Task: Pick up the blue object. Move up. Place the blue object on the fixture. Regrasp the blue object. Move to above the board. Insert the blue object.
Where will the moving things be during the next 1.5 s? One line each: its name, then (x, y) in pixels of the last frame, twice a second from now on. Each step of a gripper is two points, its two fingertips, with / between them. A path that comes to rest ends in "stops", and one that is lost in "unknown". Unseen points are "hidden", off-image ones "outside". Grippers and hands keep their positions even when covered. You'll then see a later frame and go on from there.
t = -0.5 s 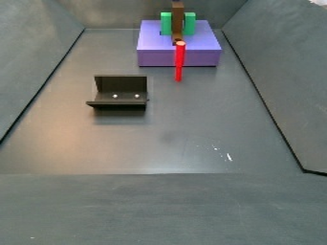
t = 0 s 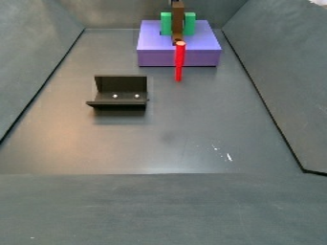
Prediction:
gripper: (168, 3)/(179, 2) (168, 9)/(179, 7) (168, 9)/(179, 7) (166, 12)/(177, 10)

